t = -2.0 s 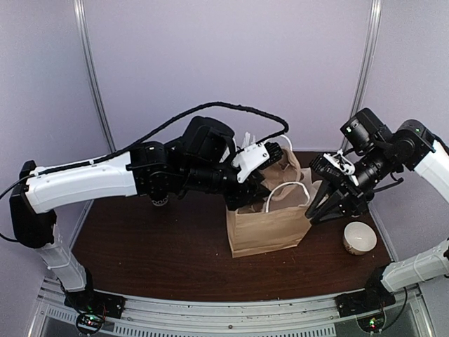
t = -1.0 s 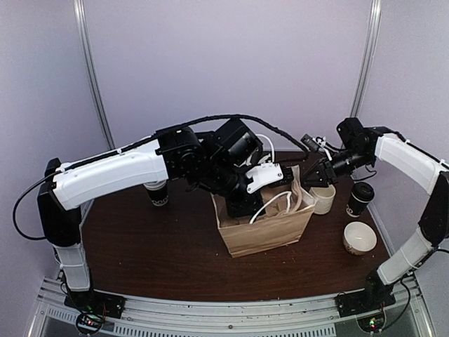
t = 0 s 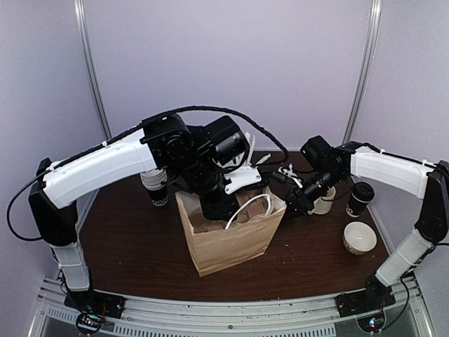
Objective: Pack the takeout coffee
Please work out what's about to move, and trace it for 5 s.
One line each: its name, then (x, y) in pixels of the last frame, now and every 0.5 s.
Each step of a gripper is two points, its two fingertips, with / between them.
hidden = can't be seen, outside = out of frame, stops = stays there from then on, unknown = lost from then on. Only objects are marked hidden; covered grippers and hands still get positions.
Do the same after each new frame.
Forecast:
brown paper bag with white handles: (229, 227) (216, 232) (209, 235) (204, 237) (204, 237) (204, 237) (204, 237) (205, 235) (205, 236) (204, 239) (204, 240)
brown cardboard cup carrier: (232, 216) (216, 219) (209, 220) (203, 219) (203, 213) (203, 210) (203, 211) (204, 220) (204, 228) (204, 235) (203, 237)
robot's left gripper: (230, 209)/(233, 219) (216, 213)/(220, 223) (207, 209)/(212, 218) (203, 217)/(208, 225) (199, 205)/(204, 213) (197, 203)/(202, 211) (196, 202)/(202, 210) (197, 208)/(202, 216) (202, 218)/(207, 226) (204, 227)/(208, 235) (205, 236)/(209, 244)
robot's right gripper: (276, 218)/(278, 213) (278, 217)/(279, 212) (279, 203)/(280, 196) (270, 190)/(270, 182) (250, 183)/(252, 175) (242, 192)/(245, 184) (240, 191)/(241, 190) (245, 184)/(245, 184) (250, 191)/(250, 191) (254, 194)/(255, 192) (276, 166)/(280, 163)

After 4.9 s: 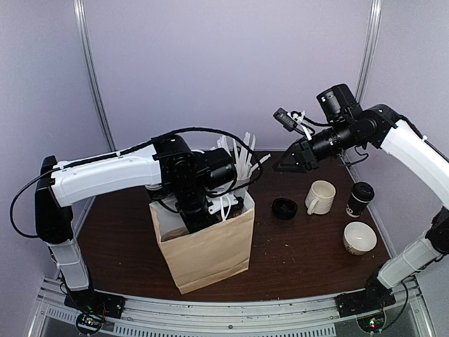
brown paper bag with white handles: (204, 240) (206, 239) (212, 237) (213, 235) (212, 234) (212, 234) (212, 234) (212, 234) (217, 216) (214, 202) (218, 218)
robot's left gripper: (204, 235)/(209, 242) (204, 248)/(208, 255) (205, 250)/(211, 260) (206, 234)/(214, 248) (212, 210)/(220, 224) (200, 167)/(208, 182) (183, 153)/(198, 168) (193, 158)/(200, 164) (211, 138)/(212, 138) (214, 116)/(214, 116) (217, 134)/(217, 134)
robot's right gripper: (274, 169)/(277, 166) (277, 165)/(280, 162) (276, 168)/(279, 165) (274, 169)/(278, 166) (273, 170)/(276, 167) (276, 176)/(275, 167) (249, 199)/(244, 183) (227, 206)/(226, 201) (222, 167)/(222, 167) (225, 160)/(225, 160) (225, 172)/(225, 172)

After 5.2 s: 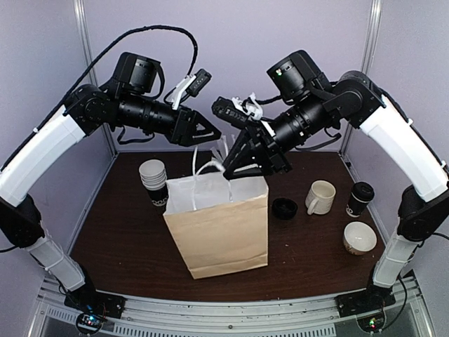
brown paper bag with white handles: (220, 224) (236, 237) (236, 237) (235, 231) (234, 221) (230, 205) (226, 205) (234, 224) (235, 227) (231, 218) (220, 202)
robot's left gripper: (212, 131)/(220, 136) (192, 129)/(204, 139) (219, 164)/(228, 173) (233, 162)/(236, 165) (234, 150)/(234, 151) (223, 115)/(223, 115) (222, 124)/(222, 124) (206, 135)/(217, 147) (214, 155)/(223, 167) (231, 154)/(231, 155) (225, 157)/(225, 157)
robot's right gripper: (226, 177)/(224, 169) (248, 177)/(245, 159) (269, 215)/(260, 193) (251, 211)/(246, 200) (242, 182)/(242, 182) (242, 156)/(242, 156) (240, 160)/(240, 160) (258, 171)/(252, 153) (303, 162)/(302, 149) (306, 157)/(306, 145) (303, 157)/(303, 146)

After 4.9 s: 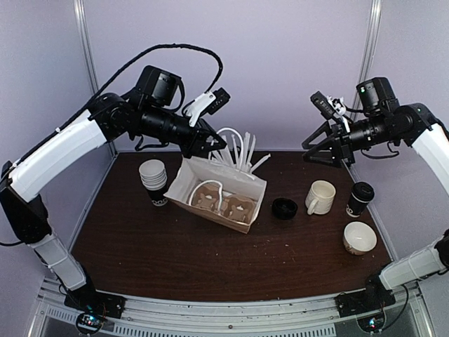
brown paper bag with white handles: (217, 194) (227, 223) (227, 237) (219, 217) (213, 220) (208, 222) (209, 221) (213, 219) (223, 215) (230, 218) (229, 219)
brown cardboard cup carrier: (222, 204) (215, 218) (215, 230) (214, 237) hidden hidden hidden hidden (220, 231) hidden hidden
robot's left gripper: (225, 146)/(225, 147) (226, 185)/(226, 185) (223, 201)/(223, 201) (217, 160)/(217, 160) (202, 154)/(213, 167) (169, 150)/(188, 164) (175, 182)/(182, 187) (190, 186)/(190, 186) (203, 182)/(203, 182) (209, 181)/(209, 181) (209, 180)/(212, 186)
robot's right gripper: (304, 157)/(304, 146) (301, 158)/(301, 148) (298, 159)/(298, 150) (310, 153)/(315, 145) (338, 164)/(350, 156) (359, 172)/(372, 164) (358, 174)/(370, 167) (361, 179)/(376, 170) (365, 185)/(380, 176) (360, 190)/(374, 182) (360, 191)/(373, 184)

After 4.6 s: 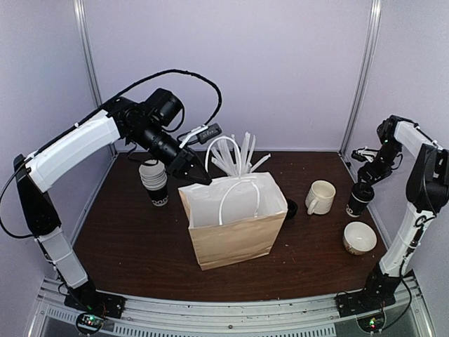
brown paper bag with white handles: (232, 219) (228, 219) (224, 218) (224, 218) (224, 217) (223, 213) (223, 213) (223, 214) (226, 217) (228, 222) (231, 227)
black lidded coffee cup: (360, 199) (360, 199) (360, 199) (366, 183) (338, 155) (295, 144) (267, 161) (255, 164) (250, 178) (248, 192) (253, 204)
robot's left gripper: (210, 183)/(210, 183) (208, 180)/(212, 187) (205, 181)/(210, 189) (201, 176)/(207, 182) (214, 169)/(214, 169) (227, 167)/(227, 167) (233, 157)/(235, 159) (201, 141)/(214, 159) (178, 163)/(194, 179) (218, 188)/(228, 216) (242, 207)/(248, 231)
robot's right gripper: (360, 190)/(373, 183) (360, 192)/(372, 186) (361, 192)/(371, 187) (368, 177)/(379, 171) (348, 152)/(356, 144) (317, 144)/(317, 130) (286, 163)/(287, 145) (267, 165)/(269, 145) (251, 184)/(251, 162) (268, 200)/(266, 175) (272, 209)/(269, 183)

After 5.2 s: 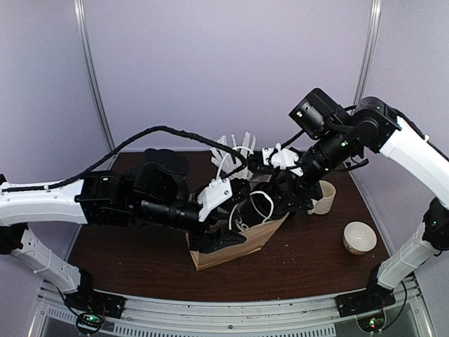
brown paper bag with white handles: (233, 229) (238, 234) (239, 239) (239, 246) (240, 253) (242, 257) (243, 261) (243, 261) (244, 259) (244, 257) (240, 244)
black lidded coffee cup: (255, 207) (263, 211) (260, 224) (258, 237) (256, 249) (256, 248) (259, 250) (258, 249) (253, 246) (249, 244) (244, 236)
robot's left gripper: (240, 218)/(245, 241) (255, 243)/(256, 270) (258, 248)/(255, 289) (195, 195)/(212, 250) (158, 179)/(184, 202) (191, 202)/(211, 224) (194, 201)/(214, 221) (200, 204)/(218, 225) (203, 205)/(220, 226) (204, 205)/(220, 226) (187, 198)/(206, 217)
robot's right gripper: (274, 212)/(271, 186) (273, 214)/(270, 189) (274, 228)/(267, 202) (288, 246)/(276, 218) (280, 263)/(264, 236) (274, 257)/(259, 232) (284, 266)/(270, 242) (274, 260)/(263, 235) (267, 259)/(257, 235) (266, 257)/(256, 233) (259, 250)/(250, 226)

